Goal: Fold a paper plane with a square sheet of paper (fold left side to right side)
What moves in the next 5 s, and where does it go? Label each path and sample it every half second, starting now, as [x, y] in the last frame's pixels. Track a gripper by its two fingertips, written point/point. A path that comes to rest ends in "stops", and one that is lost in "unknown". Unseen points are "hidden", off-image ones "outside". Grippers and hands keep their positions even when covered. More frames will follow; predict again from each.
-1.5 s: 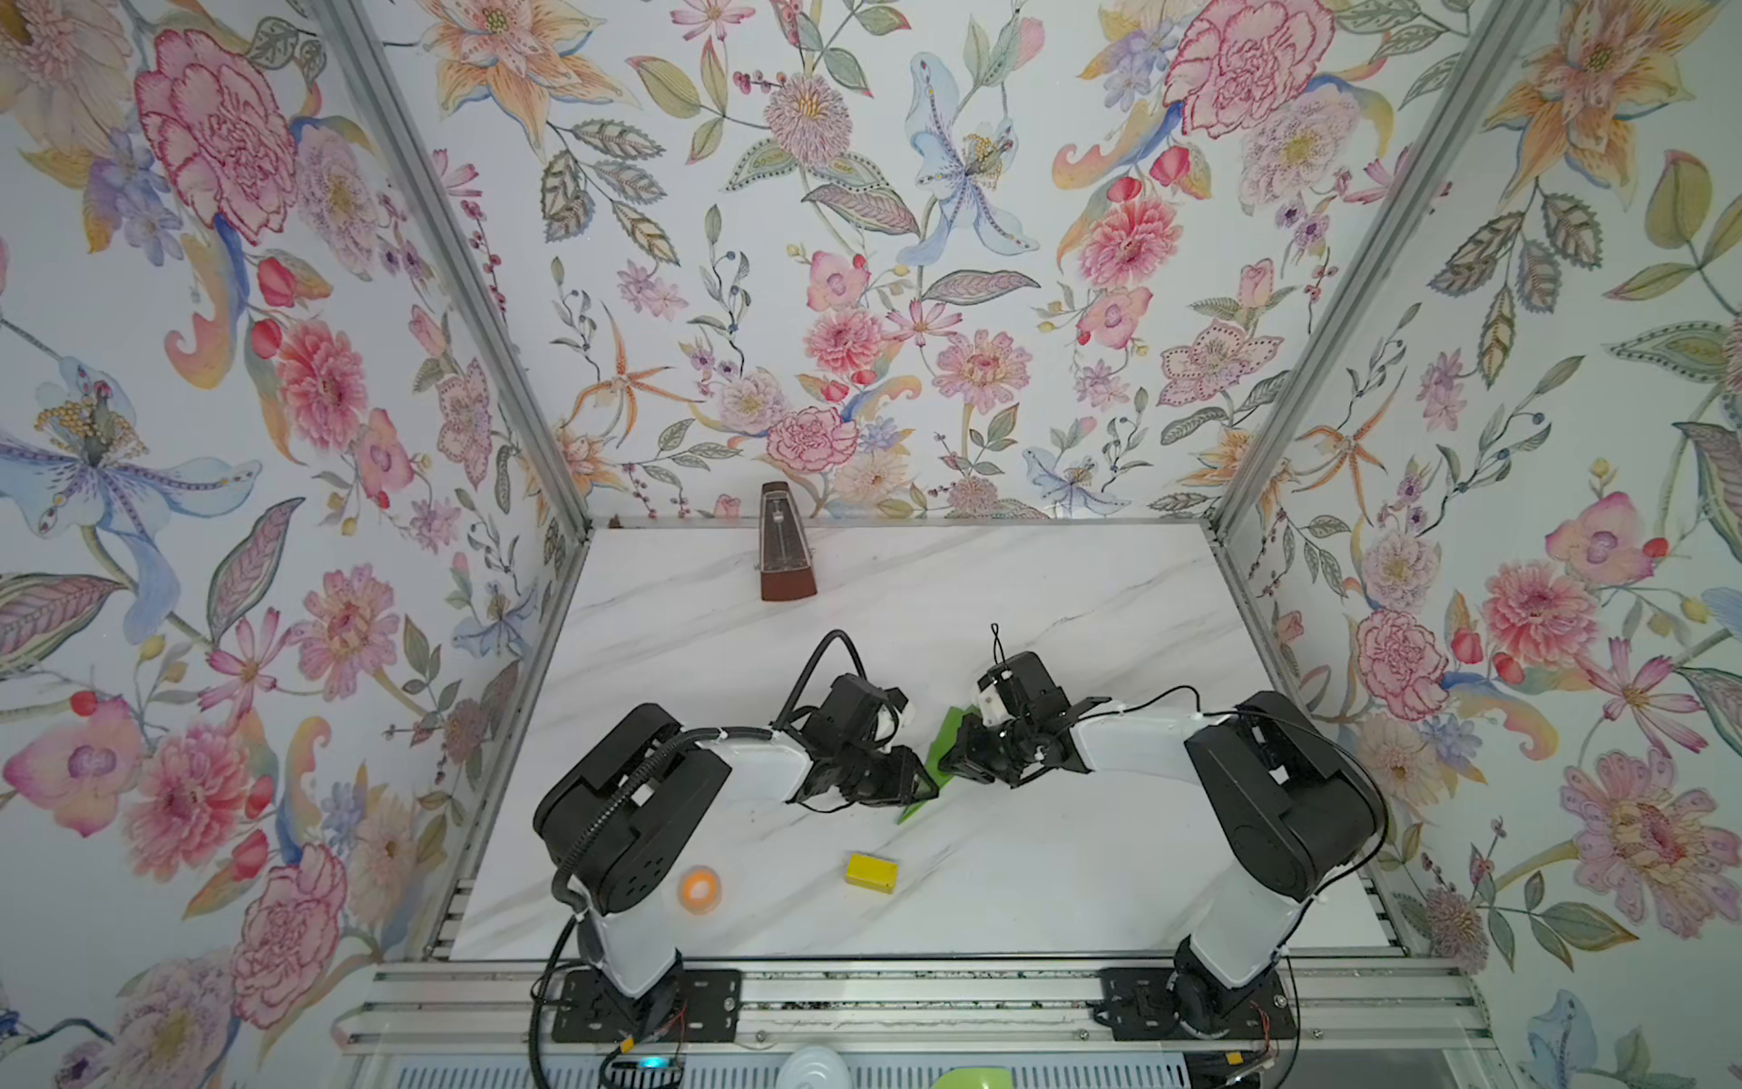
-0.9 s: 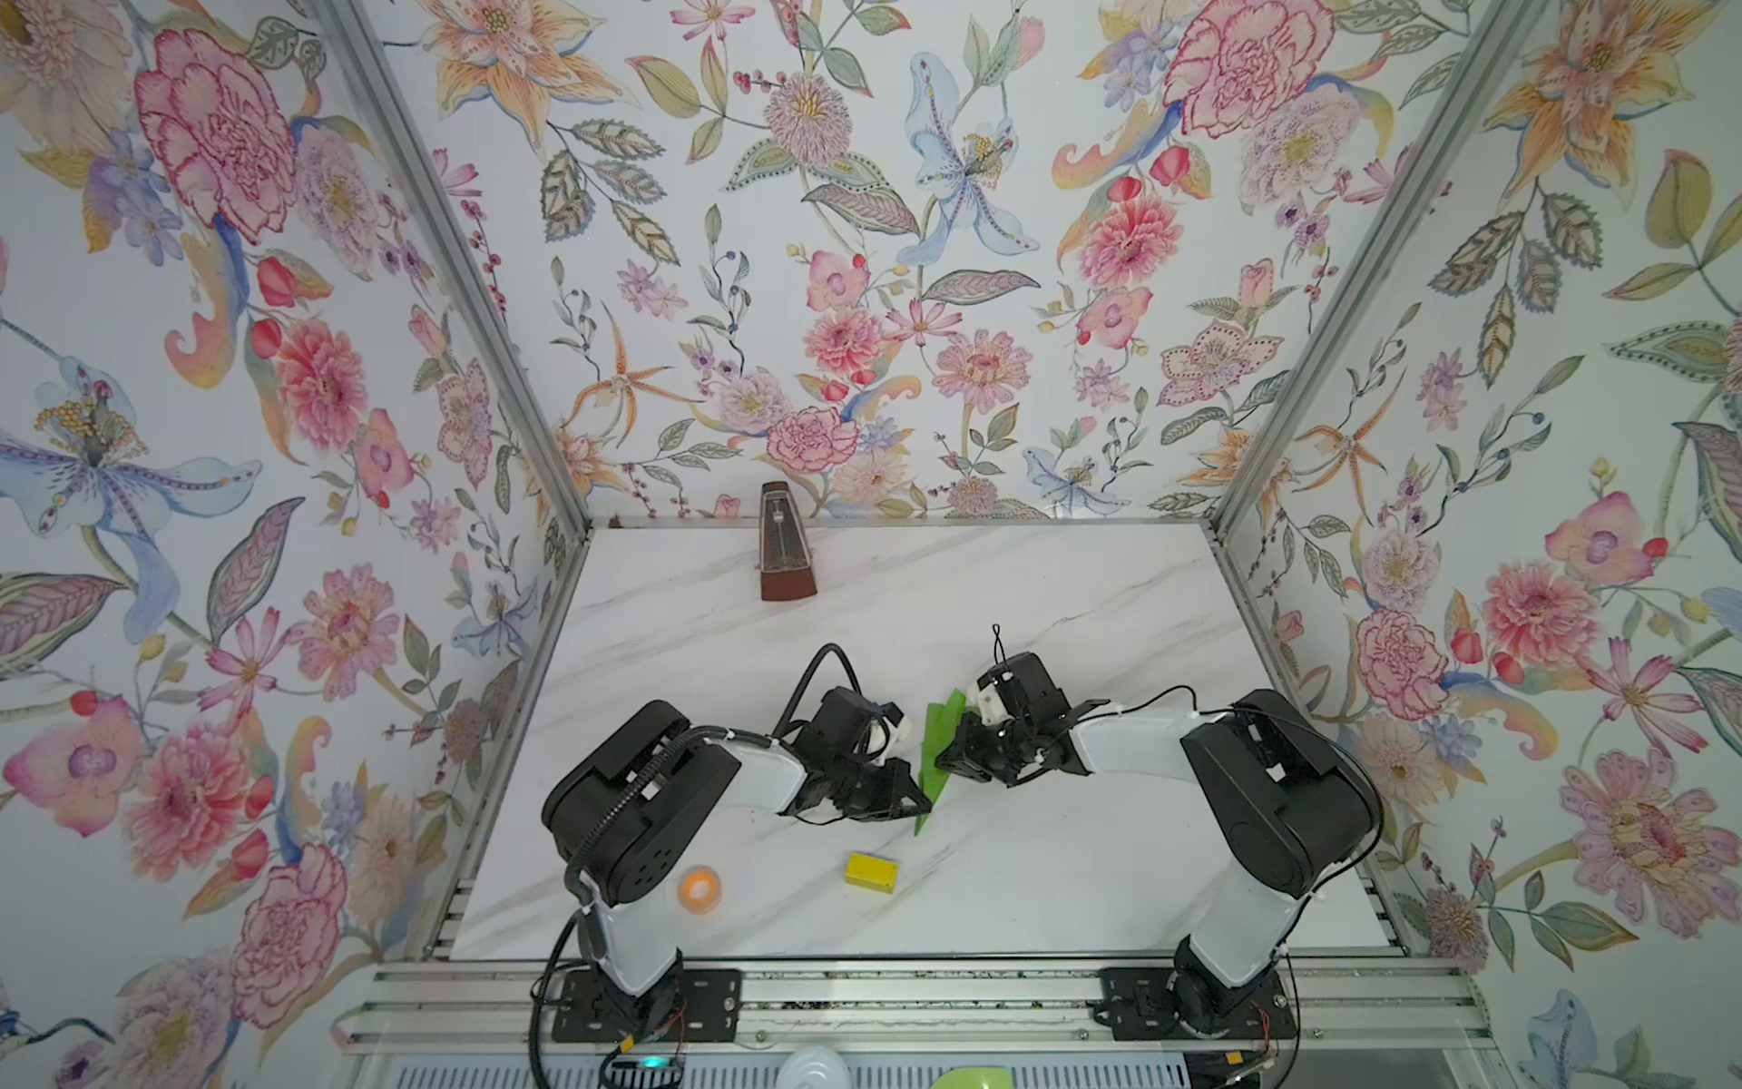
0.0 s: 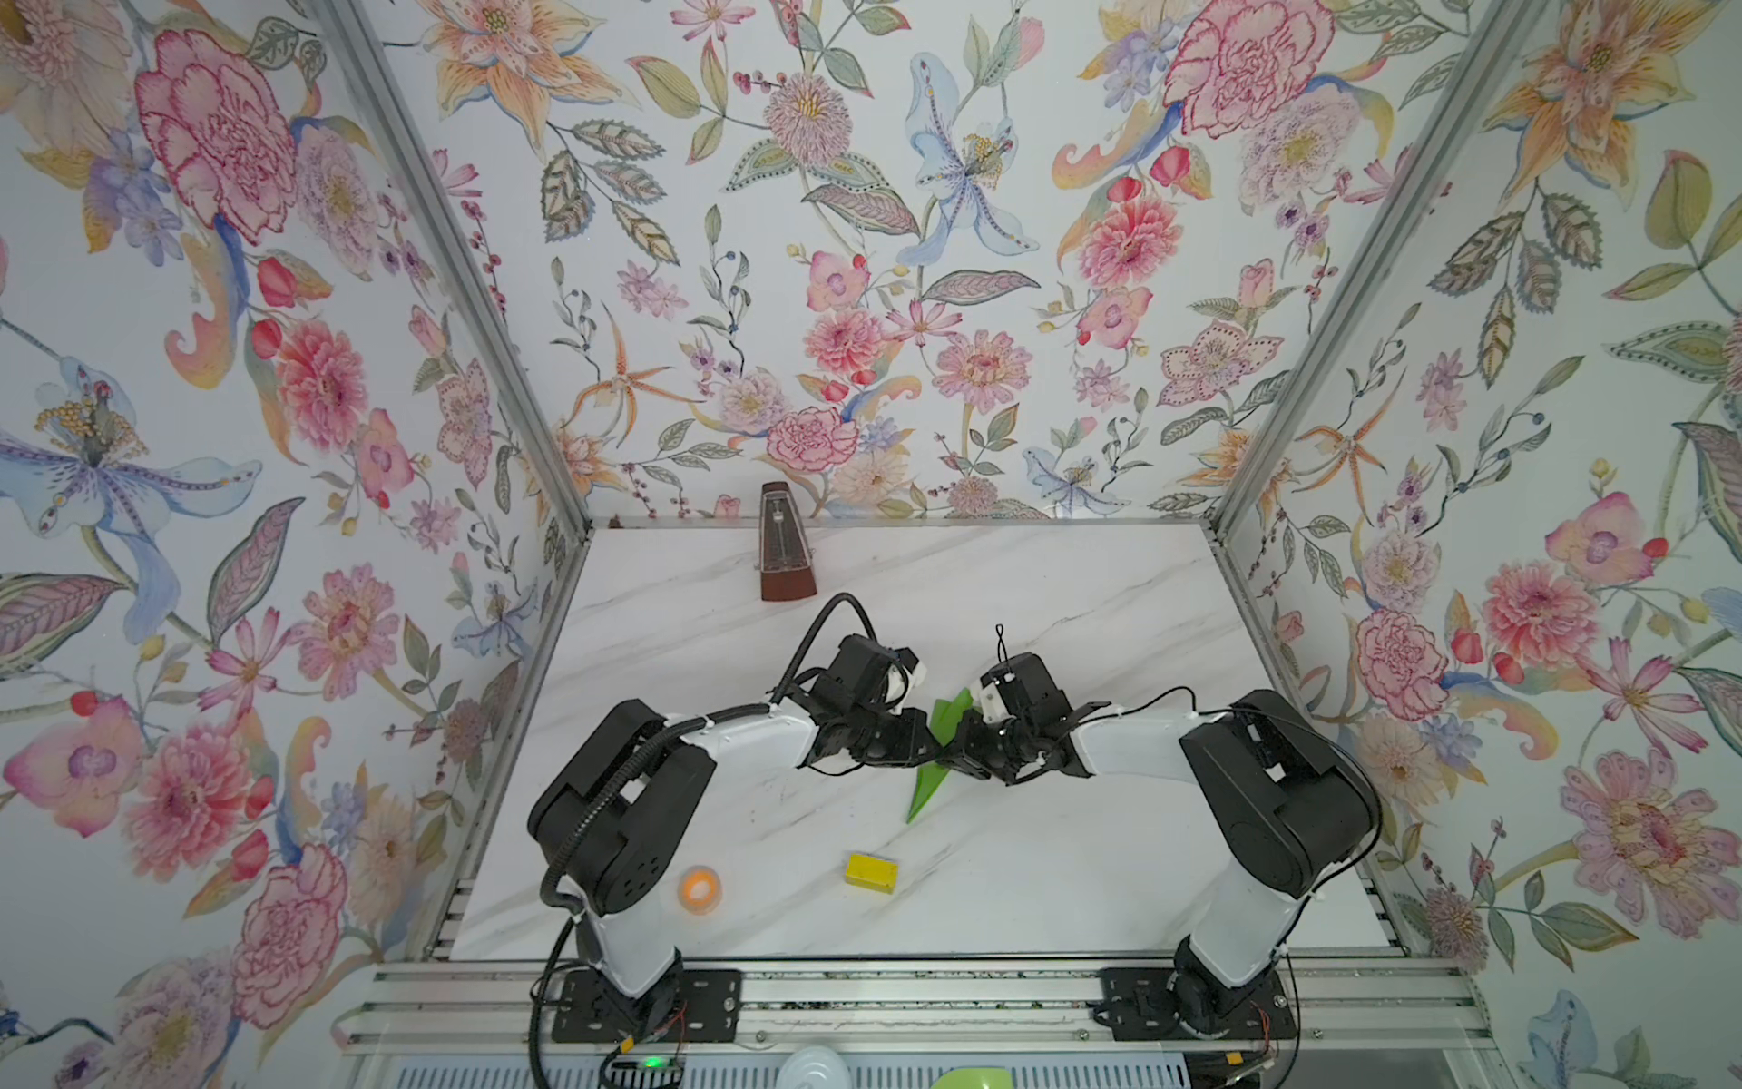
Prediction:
robot's right gripper: [939, 758]/[939, 758] [940, 758]/[940, 758] [949, 763]/[949, 763] [958, 775]/[959, 775] [958, 774]/[958, 774] [959, 776]/[959, 776] [957, 788]/[957, 788] [951, 793]/[951, 793] stops

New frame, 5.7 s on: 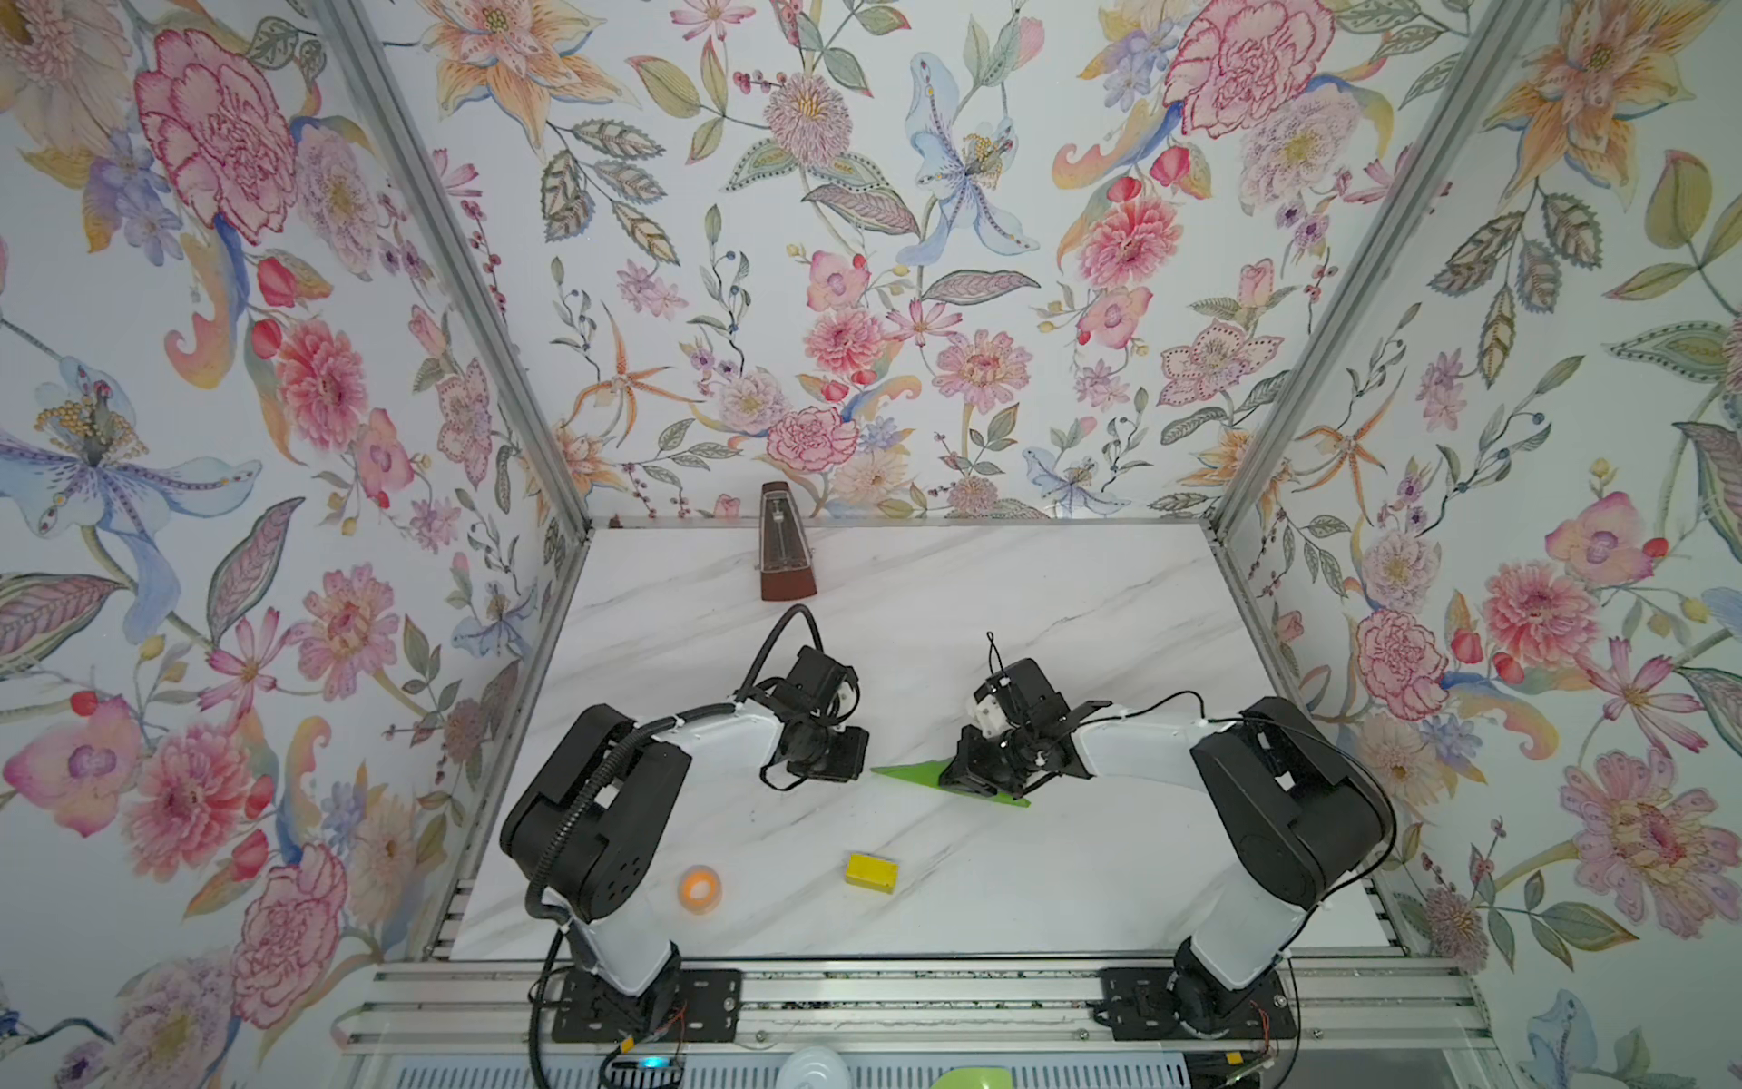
green paper plane: [964, 776] [964, 776] [964, 776] [964, 776] [964, 776] [964, 776] [964, 776] [934, 806] [940, 801] [960, 803] [988, 803]
robot's left gripper: [859, 769]/[859, 769] [912, 745]/[913, 745] [922, 774]/[922, 774] [922, 776]/[922, 776] [923, 775]/[923, 775] [917, 761]/[926, 762] [898, 711]/[919, 714] [887, 707]/[909, 710] [898, 761]/[915, 763] [914, 800]/[929, 803] [935, 804]/[950, 807]
robot's right gripper: [942, 783]/[942, 783] [939, 782]/[939, 782] [940, 782]/[940, 782] [974, 792]/[974, 792] [1020, 802]/[1020, 802] [1033, 756]/[1043, 761] [964, 736]/[982, 743] [937, 830]/[962, 834] [938, 808]/[970, 821] [947, 771]/[979, 798] [985, 768]/[997, 774]

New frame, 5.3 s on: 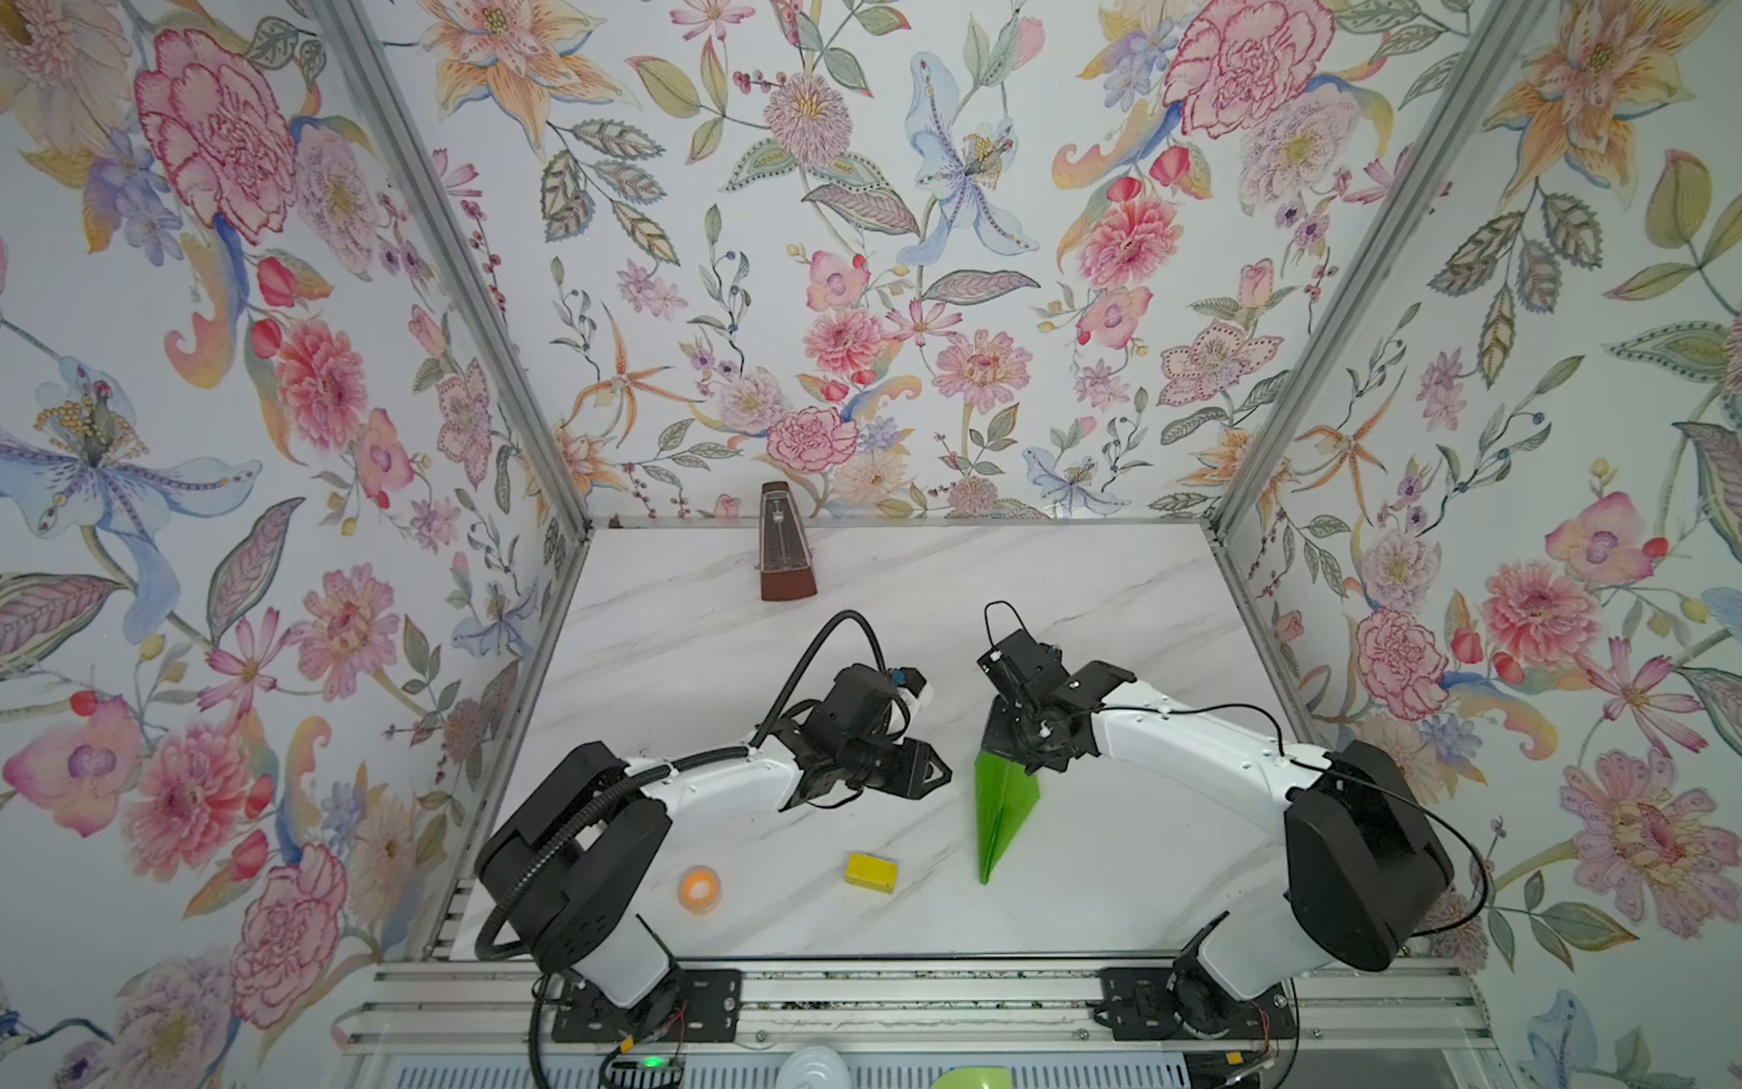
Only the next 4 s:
green paper plane: [1004, 803] [1001, 788] [995, 758] [984, 707] [982, 658] [986, 635] stops
robot's left gripper: [932, 773]/[949, 777] [907, 746]/[925, 749] [902, 744]/[919, 746] [847, 712]/[874, 714] [761, 691]/[801, 691] [675, 692]/[742, 684] [621, 710]/[690, 700] [624, 669]/[693, 661] [635, 673]/[702, 667]
robot's right gripper: [1008, 744]/[1008, 744] [981, 732]/[1005, 733] [970, 749]/[1007, 753] [959, 701]/[994, 704] [963, 615]/[995, 618] [961, 591]/[1006, 589] [1068, 632]/[1135, 632] [1143, 679]/[1211, 692] [1145, 662]/[1211, 676]

